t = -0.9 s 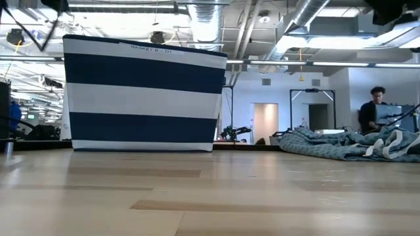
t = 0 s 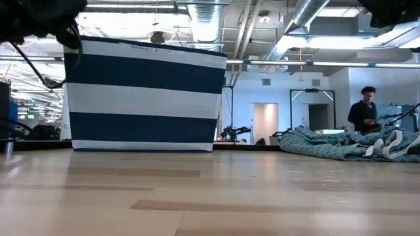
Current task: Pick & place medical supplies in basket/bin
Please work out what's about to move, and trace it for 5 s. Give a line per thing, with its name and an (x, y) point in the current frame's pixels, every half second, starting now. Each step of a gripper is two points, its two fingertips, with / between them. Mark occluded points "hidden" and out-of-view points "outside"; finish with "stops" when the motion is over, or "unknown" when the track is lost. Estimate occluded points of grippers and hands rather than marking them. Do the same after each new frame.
robot's left gripper: outside (101, 23)/(101, 23) (102, 19)/(102, 19) outside outside (93, 43)/(93, 43) (96, 53)/(96, 53) stops
robot's right gripper: outside outside outside/(358, 10) (365, 2)/(344, 18) (338, 43)/(328, 57) (333, 56)/(325, 69) stops

